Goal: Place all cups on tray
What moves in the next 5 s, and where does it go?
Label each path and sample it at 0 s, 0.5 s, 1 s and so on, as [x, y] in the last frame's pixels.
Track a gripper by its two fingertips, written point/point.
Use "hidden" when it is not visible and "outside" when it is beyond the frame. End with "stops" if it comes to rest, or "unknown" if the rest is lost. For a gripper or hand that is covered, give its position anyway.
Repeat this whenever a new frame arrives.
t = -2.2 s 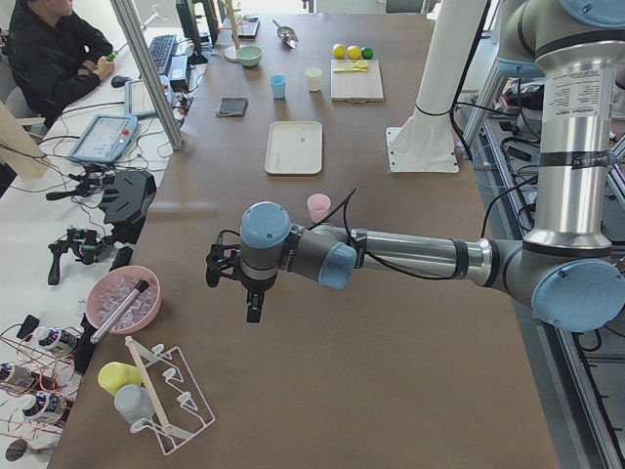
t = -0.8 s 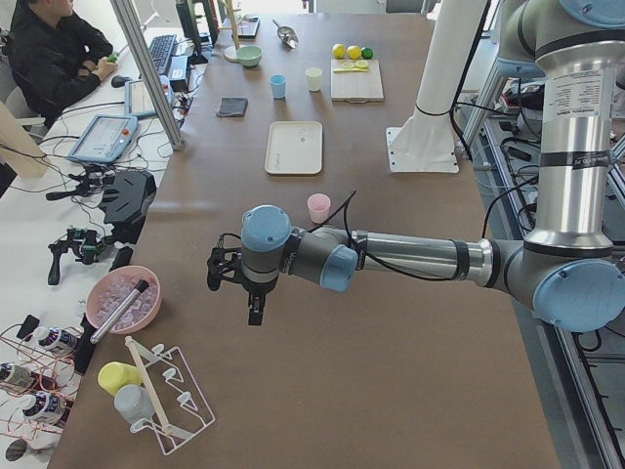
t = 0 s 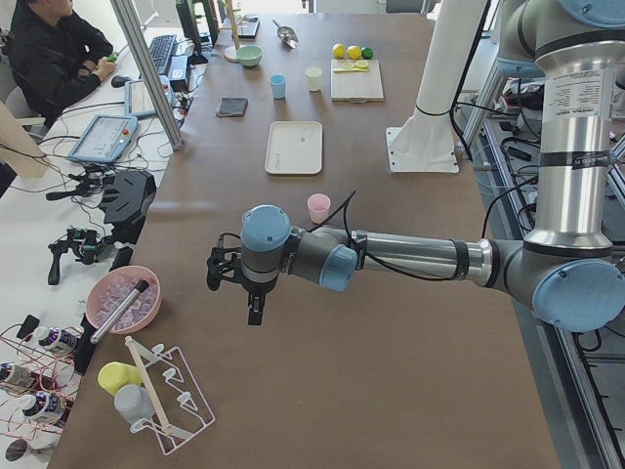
robot's left gripper: [254, 318]/[258, 284] [255, 319]/[258, 285] [255, 321]/[259, 287] [255, 320]/[258, 286] [255, 320]/[258, 286] [254, 320]/[258, 286] [255, 320]/[258, 286] [253, 315]/[257, 281] [240, 304]/[246, 270] [229, 298]/[237, 265] [227, 293]/[236, 261]
robot's right gripper: [304, 10]/[306, 2] [305, 10]/[306, 2] [304, 10]/[306, 2] [304, 10]/[306, 3] [304, 10]/[306, 2] [303, 10]/[305, 2] [304, 10]/[305, 2] [303, 10]/[305, 2] [294, 12]/[294, 4] [282, 26]/[282, 18] [285, 47]/[284, 40]

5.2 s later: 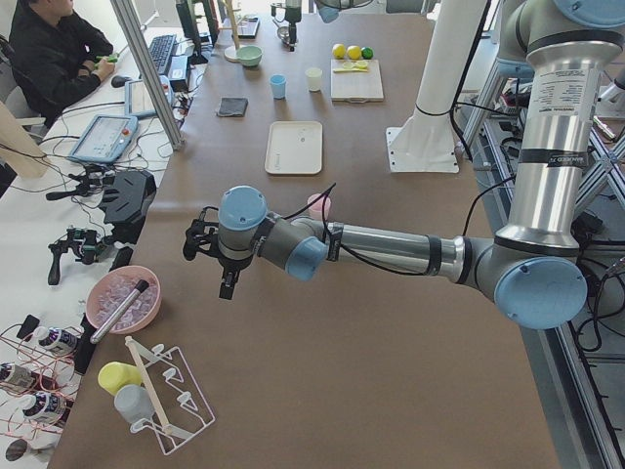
cream cup: [313, 79] [313, 79] [313, 79] [314, 79] [315, 80] [308, 76] [301, 76] [306, 94] [307, 106] [307, 115] [306, 123]
robot's left gripper: [227, 292]/[236, 260] [226, 290]/[236, 258] [226, 290]/[235, 258] [226, 290]/[235, 258] [226, 290]/[235, 257] [226, 289]/[235, 257] [228, 279]/[235, 247] [251, 246]/[255, 217] [274, 229]/[277, 202] [279, 225]/[282, 198] [285, 220]/[288, 194]
robot's right gripper: [292, 53]/[291, 47] [306, 69]/[305, 60] [311, 72]/[310, 63] [314, 76]/[313, 67] [314, 77]/[313, 75] [308, 70]/[308, 70] [298, 72]/[298, 71] [303, 91]/[303, 90] [312, 107]/[312, 107] [309, 117]/[309, 116] [306, 123]/[306, 123]

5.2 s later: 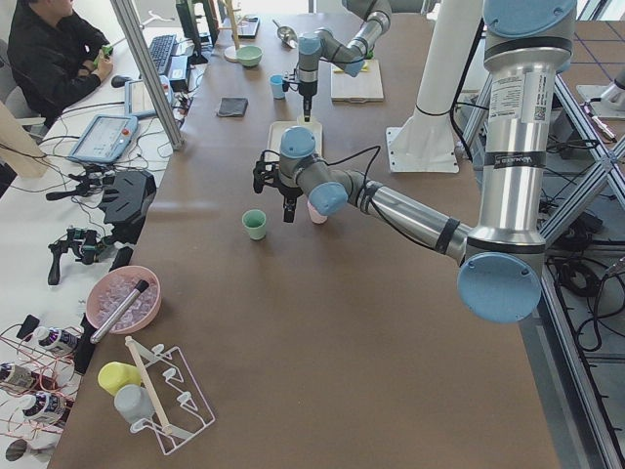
pink cup: [318, 208] [318, 208] [318, 208] [318, 207] [316, 204] [314, 202] [313, 188] [311, 167] [310, 145] stops
robot's left gripper: [287, 219]/[290, 194] [297, 217]/[299, 192] [310, 219]/[312, 196] [320, 219]/[321, 199] [320, 222]/[321, 205] [319, 214]/[319, 213] [307, 191]/[307, 191] [308, 151]/[308, 151] [311, 147]/[311, 147] [310, 151]/[310, 151] [308, 154]/[308, 153]
robot's right gripper: [306, 123]/[306, 123] [301, 118]/[302, 111] [295, 99]/[298, 90] [286, 83]/[290, 75] [284, 74]/[288, 66] [285, 67]/[287, 58] [285, 63]/[287, 53] [283, 64]/[285, 54] [281, 65]/[283, 54] [277, 68]/[279, 58] [276, 70]/[277, 60]

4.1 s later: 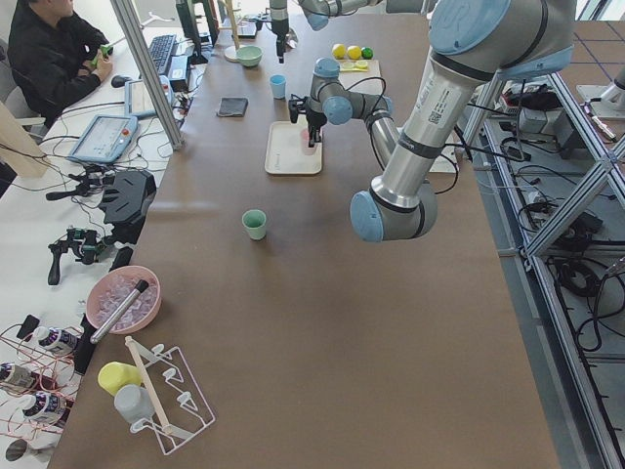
robot's left gripper: [311, 148]/[310, 147] [310, 152]/[310, 151] [308, 153]/[308, 153] [306, 153]/[306, 153] [303, 158]/[302, 149] [297, 157]/[295, 141] [293, 157]/[292, 141] [293, 157]/[291, 140] [291, 157]/[290, 140] [278, 156]/[278, 138] [254, 177]/[258, 159]
robot's right gripper: [281, 65]/[283, 54] [276, 69]/[278, 59] [276, 70]/[277, 60] [276, 70]/[278, 60] [277, 71]/[278, 61] [279, 74]/[280, 64] [279, 77]/[280, 67] [280, 81]/[280, 71] [281, 83]/[281, 75] [280, 82]/[280, 81] [279, 77]/[279, 76]

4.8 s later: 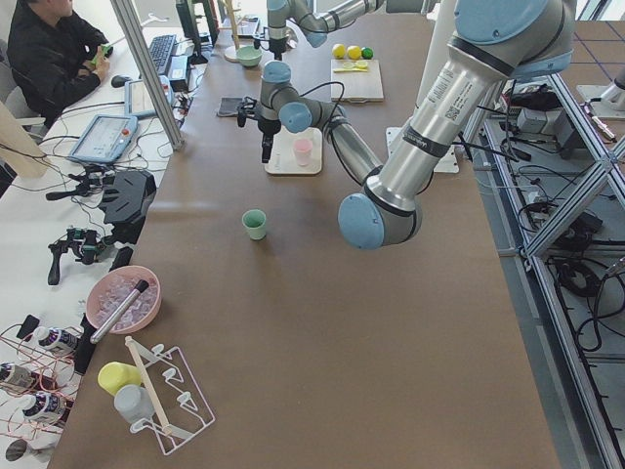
blue cup: hidden hidden hidden [282, 96] [282, 108] [282, 121] [281, 124] stops
robot's left gripper: [264, 163]/[266, 145] [246, 193]/[251, 175] [228, 217]/[237, 198] [221, 237]/[230, 217] [219, 243]/[229, 222] [219, 242]/[229, 222] [219, 242]/[229, 222] [228, 241]/[238, 220] [239, 244]/[248, 222] [248, 241]/[256, 221] [247, 234]/[250, 228]
robot's right gripper: [278, 81]/[278, 80] [281, 73]/[281, 72] [284, 80]/[284, 80] [283, 92]/[283, 91] [277, 107]/[277, 106] [283, 117]/[283, 116] [279, 118]/[280, 116] [268, 112]/[272, 103] [261, 100]/[267, 91] [257, 91]/[264, 83] [254, 84]/[261, 76]

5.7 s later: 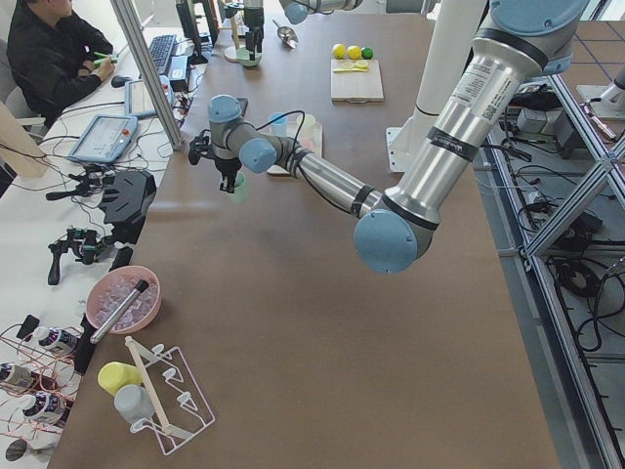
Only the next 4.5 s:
green cup: [235, 188] [248, 175] [261, 162] [274, 149] stops
robot's left gripper: [232, 191]/[232, 191] [255, 157]/[255, 157] [276, 148]/[276, 148] [274, 153]/[274, 152] [274, 155]/[274, 153] [264, 151]/[267, 135] [223, 172]/[232, 151] [209, 238]/[218, 212] [229, 311]/[235, 279] [257, 338]/[260, 302]
robot's right gripper: [253, 62]/[259, 55] [256, 51]/[261, 43] [259, 45]/[263, 37] [260, 44]/[263, 36] [260, 45]/[264, 36] [262, 44]/[265, 36] [276, 39]/[278, 30] [292, 21]/[293, 12] [305, 13]/[306, 4] [309, 11]/[310, 2]

